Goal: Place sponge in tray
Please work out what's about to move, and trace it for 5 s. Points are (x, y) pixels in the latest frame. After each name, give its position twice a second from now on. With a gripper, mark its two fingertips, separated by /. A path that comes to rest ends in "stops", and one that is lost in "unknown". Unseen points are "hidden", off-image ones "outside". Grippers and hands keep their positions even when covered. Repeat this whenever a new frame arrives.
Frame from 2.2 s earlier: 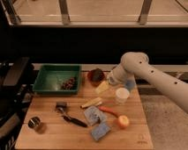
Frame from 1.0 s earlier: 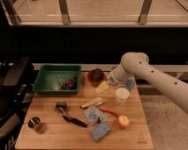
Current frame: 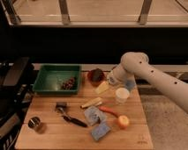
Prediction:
robot's right gripper: (98, 92)/(110, 84) (100, 100)/(110, 88) (103, 116)/(109, 99) (103, 121)/(107, 103) (103, 124)/(105, 105) (106, 133)/(105, 113) (106, 137)/(105, 116) (106, 137)/(105, 117) (105, 139)/(105, 119) (104, 137)/(105, 124) (104, 132)/(105, 130)

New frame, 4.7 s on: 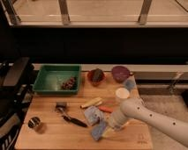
blue sponge: (100, 131) (100, 132) (104, 119) (102, 109) (99, 98) (96, 89) (90, 86) (86, 83) (80, 80) (71, 76) (63, 74)
light blue cloth: (95, 116) (95, 116) (95, 115) (98, 110) (100, 106) (102, 101) (99, 97) (96, 93) (91, 90) (86, 86) (81, 82)
banana peel: (92, 103) (92, 103) (92, 103) (92, 103) (91, 103) (90, 103) (89, 103) (88, 102) stops
robot's right gripper: (104, 136)/(104, 127) (105, 132)/(105, 129) (109, 120)/(109, 118) (110, 110)/(111, 108) (107, 98)/(107, 96) (99, 89)/(100, 87) (90, 84)/(91, 82) (91, 84)/(91, 82) (88, 81)/(88, 79) (77, 75)/(77, 73) (69, 75)/(70, 71)

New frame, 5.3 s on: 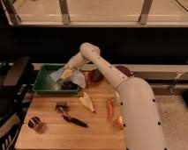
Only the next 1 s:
robot's right gripper: (63, 78)/(65, 69) (62, 79)/(65, 69) (60, 76)/(65, 67)

